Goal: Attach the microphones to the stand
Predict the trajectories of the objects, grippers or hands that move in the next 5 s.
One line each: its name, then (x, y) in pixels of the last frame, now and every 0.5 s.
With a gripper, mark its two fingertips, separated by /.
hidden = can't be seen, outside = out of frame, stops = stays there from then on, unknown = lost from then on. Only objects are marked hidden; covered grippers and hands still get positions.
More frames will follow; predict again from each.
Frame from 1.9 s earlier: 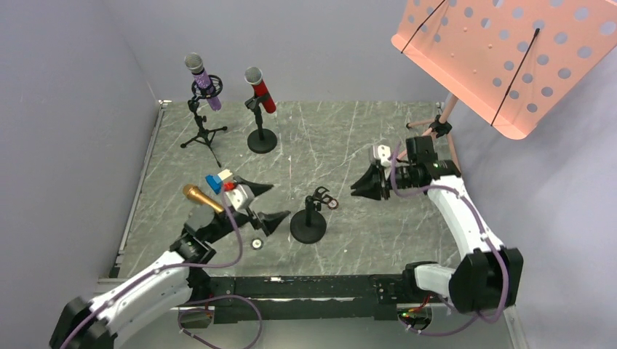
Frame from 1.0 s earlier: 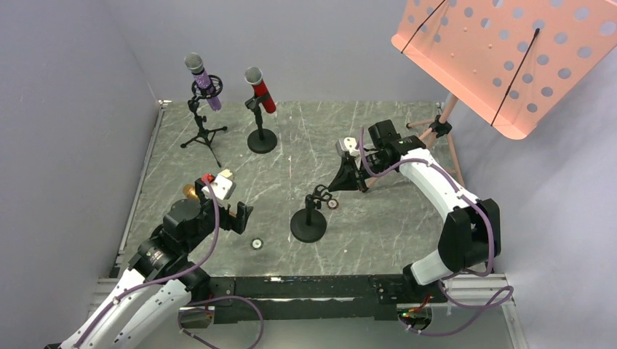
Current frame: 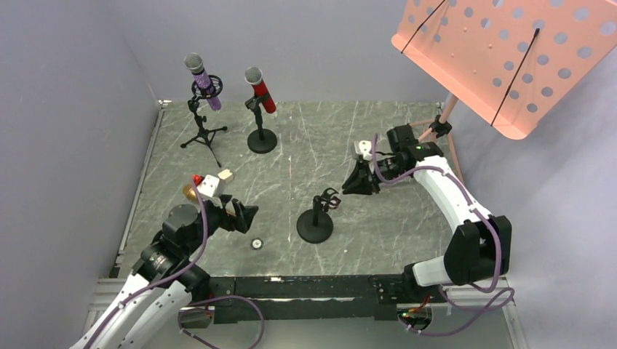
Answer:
gold microphone: (213, 207) (213, 207) (213, 207) (213, 207) (211, 201) (216, 187) (252, 179) (270, 174) (295, 167) (316, 160) (319, 162)
robot's left gripper: (232, 196)/(257, 206) (214, 222)/(236, 208) (197, 219)/(214, 197) (201, 215)/(212, 202) (198, 208)/(203, 200) (214, 172)/(222, 171) (256, 170)/(262, 178) (269, 170)/(274, 180) (302, 156)/(306, 166) (328, 153)/(332, 162) (323, 154)/(327, 162)
robot's right gripper: (342, 192)/(341, 188) (350, 188)/(350, 180) (352, 187)/(351, 178) (353, 189)/(353, 180) (354, 191)/(354, 182) (354, 198)/(352, 187) (341, 196)/(340, 196) (333, 194)/(333, 194) (332, 200)/(330, 193) stops

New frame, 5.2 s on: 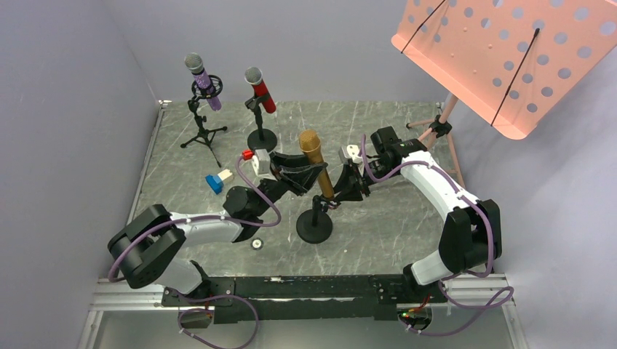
gold microphone: (317, 164) (316, 167) (315, 172) (320, 184) (324, 192) stops
robot's left gripper: (322, 155)/(327, 162) (319, 159)/(324, 166) (318, 163)/(324, 170) (323, 177)/(328, 184) (326, 185)/(331, 192) (323, 185)/(330, 194) (306, 179)/(322, 200) (285, 196)/(302, 219) (291, 204)/(305, 228) (307, 199)/(317, 217) (313, 205)/(318, 215)
robot's right gripper: (333, 201)/(331, 194) (334, 202)/(332, 194) (336, 204)/(333, 195) (339, 209)/(336, 199) (344, 205)/(342, 194) (345, 205)/(343, 194) (346, 205)/(343, 193) (350, 218)/(342, 197) stops

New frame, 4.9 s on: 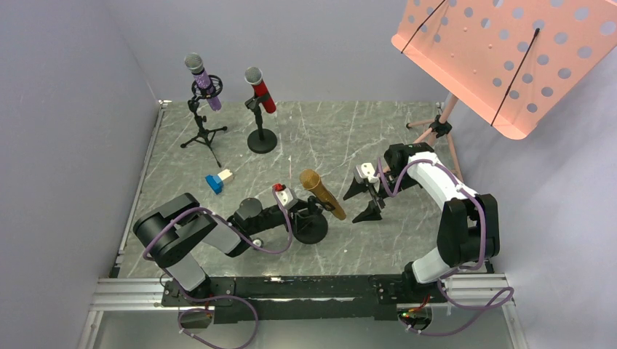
gold microphone: (323, 195) (326, 191) (319, 171) (314, 134) (319, 103) (318, 97) (319, 95) (320, 102) stops
black round-base microphone stand: (311, 219) (312, 217) (307, 202) (306, 169) (313, 139) stops
robot's left gripper: (312, 204)/(317, 215) (316, 208)/(318, 211) (314, 204)/(315, 207) (312, 154)/(314, 157) (313, 123)/(315, 125) (313, 120)/(316, 121) (313, 121)/(315, 122) (308, 119)/(319, 126) (293, 133)/(310, 144) (237, 146)/(261, 160) (209, 182)/(235, 189)
robot's right gripper: (352, 221)/(344, 200) (353, 222)/(344, 200) (353, 222)/(344, 200) (354, 221)/(345, 199) (354, 221)/(346, 198) (354, 220)/(346, 197) (355, 220)/(346, 196) (356, 219)/(349, 195) (358, 216)/(351, 193) (369, 203)/(376, 174) (422, 167)/(458, 166)

